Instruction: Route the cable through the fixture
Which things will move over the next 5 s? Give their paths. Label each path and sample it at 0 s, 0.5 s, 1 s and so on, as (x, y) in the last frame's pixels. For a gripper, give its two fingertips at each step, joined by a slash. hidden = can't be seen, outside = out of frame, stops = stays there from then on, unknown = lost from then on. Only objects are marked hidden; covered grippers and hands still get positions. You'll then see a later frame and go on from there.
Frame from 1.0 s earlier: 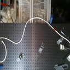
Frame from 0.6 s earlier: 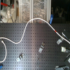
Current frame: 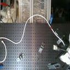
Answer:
white cable with red mark: (25, 28) (25, 28) (25, 29) (25, 29) (25, 29) (25, 29) (25, 28) (25, 28) (25, 28) (25, 27) (25, 26)
robot's right gripper: (63, 26)/(64, 26) (60, 30)/(60, 30) (60, 36)/(60, 35) (58, 35)/(59, 35) (62, 31)/(62, 30) (65, 28)/(65, 27) (65, 27)/(65, 26) (64, 27)/(65, 27) (64, 28)/(64, 27) (61, 25)/(62, 25) (61, 21)/(61, 21)

